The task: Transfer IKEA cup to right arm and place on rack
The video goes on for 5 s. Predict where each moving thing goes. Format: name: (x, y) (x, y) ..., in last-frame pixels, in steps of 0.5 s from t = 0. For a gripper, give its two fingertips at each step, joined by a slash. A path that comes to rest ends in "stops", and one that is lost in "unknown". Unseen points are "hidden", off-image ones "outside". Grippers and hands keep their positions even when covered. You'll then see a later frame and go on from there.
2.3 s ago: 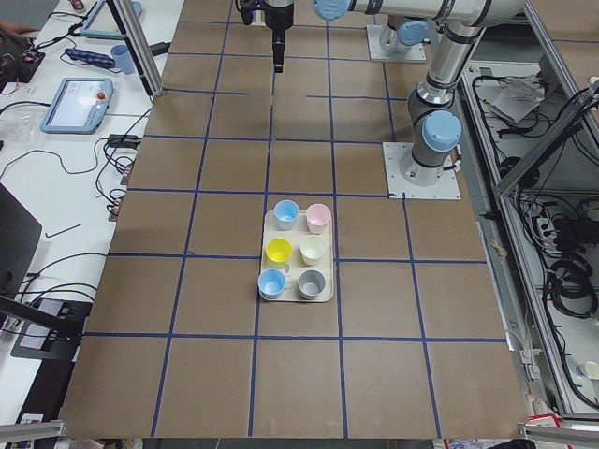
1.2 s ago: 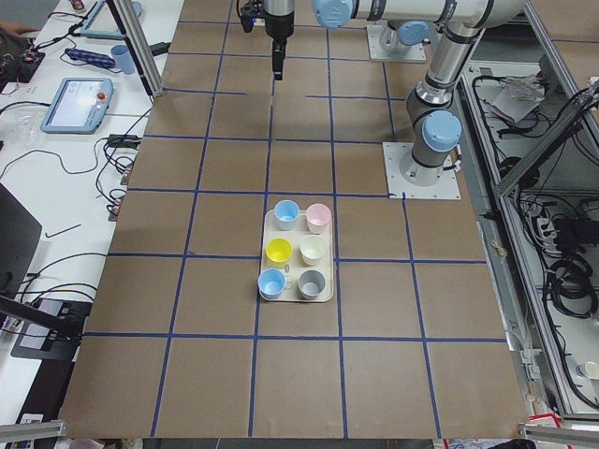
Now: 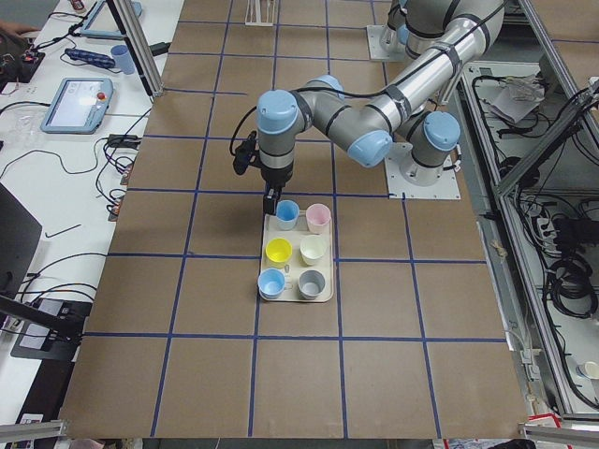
light blue cup: (271, 283) (271, 283) (271, 283) (271, 283) (271, 283) (271, 283) (271, 283) (271, 281) (271, 278) (268, 221) (265, 165)
robot's left gripper: (273, 214)/(282, 188) (274, 266)/(282, 237) (265, 299)/(273, 270) (262, 306)/(269, 277) (260, 309)/(267, 280) (261, 309)/(268, 283) (264, 301)/(267, 289) (267, 292)/(267, 291) (268, 288)/(268, 287) (260, 263)/(260, 263) (261, 190)/(261, 189)

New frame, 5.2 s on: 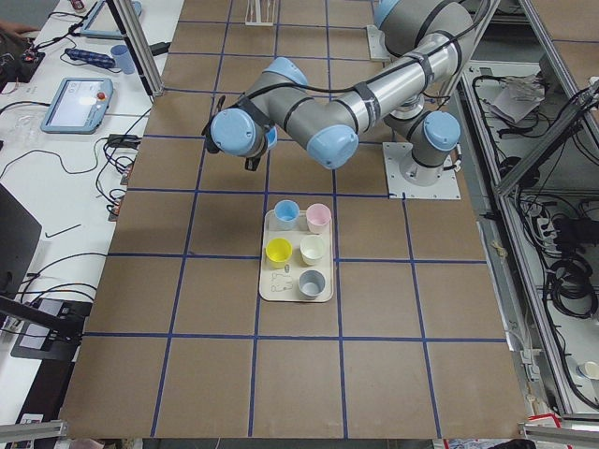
light blue cup: (264, 138) (267, 81) (271, 29) hidden hidden hidden hidden hidden hidden hidden hidden
robot's left gripper: (261, 149)/(262, 149) (271, 90)/(271, 89) (275, 41)/(275, 40) (280, 6)/(280, 5) outside outside outside outside outside stops

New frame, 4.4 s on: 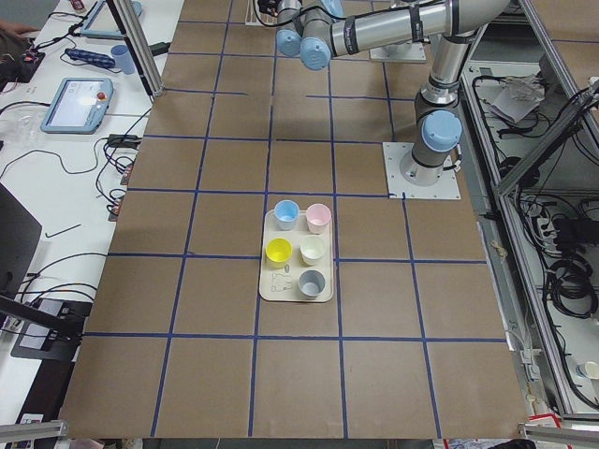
robot's left gripper: outside outside outside outside (287, 14)/outside (282, 66)/(281, 38) (272, 85)/(272, 63) (272, 71)/(273, 52) (274, 68)/(275, 50) (276, 67)/(277, 49) (279, 71)/(281, 51)

